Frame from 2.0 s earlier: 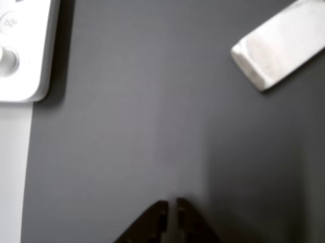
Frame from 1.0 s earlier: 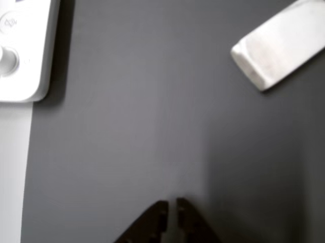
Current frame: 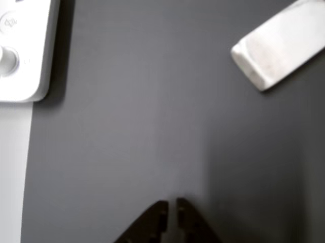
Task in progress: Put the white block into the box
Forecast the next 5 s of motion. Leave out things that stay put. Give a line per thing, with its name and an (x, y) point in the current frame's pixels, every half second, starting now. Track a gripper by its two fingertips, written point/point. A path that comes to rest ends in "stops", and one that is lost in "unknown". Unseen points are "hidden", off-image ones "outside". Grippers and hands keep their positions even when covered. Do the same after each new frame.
white block: (283, 44) (263, 37) (244, 31) (222, 44) (199, 88) (187, 118) (189, 121) (186, 126) (177, 137) (154, 141) (153, 156)

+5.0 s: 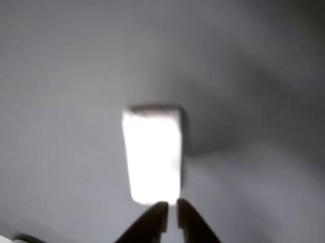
white block: (153, 156) (151, 166) (147, 172) (141, 176) (135, 179) (133, 181) (131, 181) (127, 184) (128, 189) (129, 194) (133, 199)
black gripper: (164, 203)/(180, 200) (138, 199)/(180, 199) (117, 198)/(180, 199) (101, 199)/(180, 199) (84, 200)/(179, 199) (73, 201)/(179, 198) stops

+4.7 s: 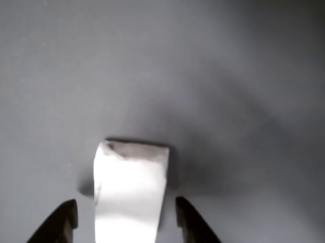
white block: (130, 196) (135, 201) (138, 206) (141, 207) (149, 206) (152, 206) stops
black gripper: (73, 201)/(179, 198) (76, 200)/(179, 198) (79, 199)/(179, 198) (90, 198)/(181, 198) (112, 197)/(185, 200) (116, 197)/(187, 201) stops

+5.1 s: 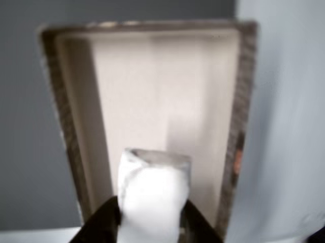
white block: (152, 206) (152, 206) (152, 206) (147, 206) (133, 190) (113, 164) (139, 151) (213, 153) (270, 157) hidden hidden
black gripper: (116, 197)/(187, 201) (116, 197)/(187, 201) (116, 197)/(187, 201) (106, 197)/(183, 200) (89, 199)/(181, 199) (67, 202)/(180, 199) (89, 199)/(180, 199) (134, 200)/(180, 199) (164, 203)/(180, 200) stops

